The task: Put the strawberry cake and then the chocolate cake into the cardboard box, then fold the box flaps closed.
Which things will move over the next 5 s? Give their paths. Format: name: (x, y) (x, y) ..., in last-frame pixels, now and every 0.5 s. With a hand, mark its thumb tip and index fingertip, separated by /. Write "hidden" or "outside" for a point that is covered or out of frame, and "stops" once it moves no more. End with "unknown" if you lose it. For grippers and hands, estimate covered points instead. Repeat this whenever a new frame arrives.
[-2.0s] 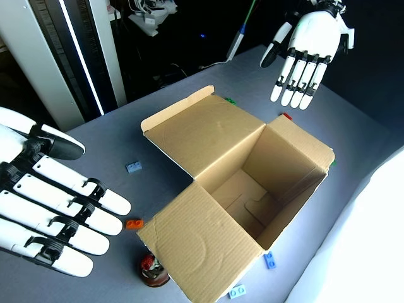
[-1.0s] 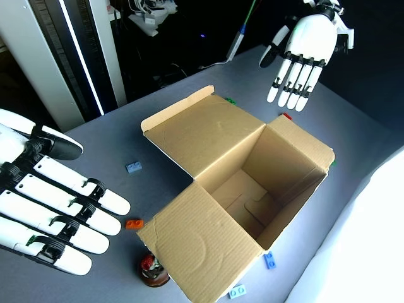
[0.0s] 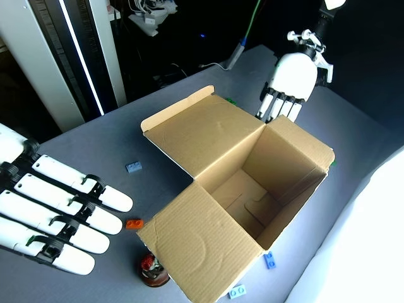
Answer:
right robot hand: (262, 100)/(254, 125) (266, 113)/(262, 136) (270, 126)/(269, 147) (271, 131)/(271, 152) (274, 134)/(272, 152) (277, 139)/(274, 153) (276, 138)/(273, 152) (276, 137)/(273, 150) (278, 130)/(274, 145) (280, 119)/(278, 134) (291, 107)/(289, 123)

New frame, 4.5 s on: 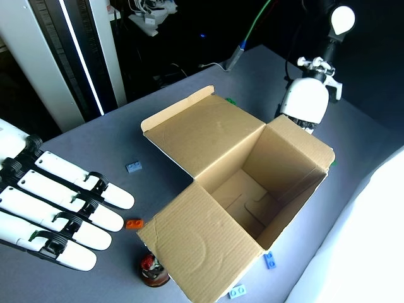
strawberry cake with red drizzle: hidden hidden hidden hidden hidden hidden (287, 147) (259, 190) (241, 216) (234, 208) (228, 195)
left robot hand: (42, 177)/(133, 203) (42, 177)/(133, 203) (43, 176)/(134, 202) (44, 176)/(134, 201) (49, 183)/(130, 213) (56, 191)/(125, 227) (58, 197)/(120, 237) (60, 196)/(122, 237) (67, 203)/(123, 255) (88, 218)/(136, 283) (119, 226)/(166, 288)
right robot hand: (280, 119)/(278, 134) (291, 107)/(289, 123) (311, 102)/(312, 115) (329, 96)/(332, 108) (304, 105)/(301, 117) (274, 115)/(265, 128) (254, 135)/(242, 150) (246, 139)/(230, 177) (245, 134)/(231, 190) (258, 112)/(261, 170) (280, 91)/(298, 142)

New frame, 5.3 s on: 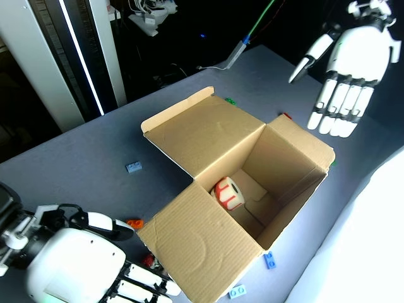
chocolate cake with berry topping: (155, 270) hidden hidden hidden hidden (109, 205) (96, 202) (91, 201) (116, 193) hidden hidden
left robot hand: (134, 232)/(180, 291) (139, 239)/(174, 283) (145, 245)/(168, 275) (136, 235)/(157, 260) (116, 213)/(142, 241) (101, 193)/(130, 223) (89, 190)/(118, 217) (85, 188)/(114, 214) (143, 178)/(174, 203) (215, 165)/(242, 185) (246, 147)/(263, 162)
right robot hand: (290, 82)/(311, 128) (280, 79)/(298, 124) (271, 76)/(286, 119) (266, 77)/(280, 118) (264, 80)/(278, 120) (261, 83)/(276, 121) (259, 84)/(274, 123) (258, 84)/(272, 124) stops

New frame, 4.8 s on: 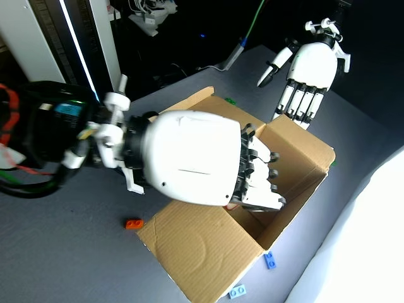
strawberry cake with red drizzle: (228, 194) (228, 194) hidden (238, 190) (238, 190) (238, 190) (238, 190) (238, 190) hidden hidden hidden
cardboard box with flaps: (235, 191) (235, 191) (235, 191) (235, 191) (237, 190) (237, 189) (232, 192) (232, 190) (238, 180) stops
left robot hand: (245, 145)/(263, 160) (247, 150)/(262, 165) (237, 136)/(309, 158) (193, 159)/(287, 213) (119, 221)/(158, 302) (121, 214)/(153, 283) (131, 197)/(161, 263) (146, 188)/(183, 266) (177, 158)/(228, 215) (191, 155)/(242, 203) (193, 157)/(243, 203)
right robot hand: (258, 86)/(272, 125) (257, 86)/(270, 126) (256, 88)/(270, 126) (261, 92)/(283, 126) (264, 95)/(291, 124) (270, 91)/(299, 120) (258, 90)/(278, 131) (241, 96)/(252, 138) (239, 104)/(251, 148) (239, 107)/(252, 151) (258, 104)/(276, 147)

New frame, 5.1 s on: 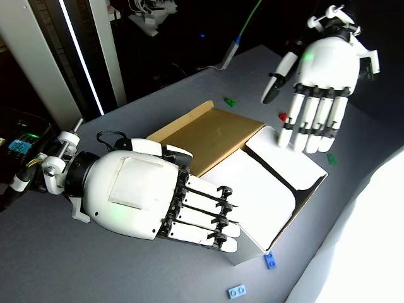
cardboard box with flaps: (241, 181) (239, 177) (239, 177) (238, 177) (238, 175) (237, 167) (256, 176) (261, 194) stops
left robot hand: (193, 157)/(243, 203) (162, 165)/(210, 224) (118, 166)/(159, 245) (115, 168)/(156, 243) (116, 166)/(157, 241) (117, 165)/(157, 240) (116, 166)/(157, 240) (117, 165)/(158, 239) (118, 164)/(159, 238) (117, 164)/(159, 238) (117, 167)/(149, 234)
right robot hand: (263, 103)/(282, 146) (281, 102)/(302, 141) (259, 90)/(267, 128) (232, 77)/(233, 112) (220, 74)/(219, 106) (218, 66)/(224, 95) (227, 54)/(230, 92) (237, 97)/(244, 148) (237, 108)/(243, 156) (254, 89)/(268, 136) (269, 72)/(284, 110)

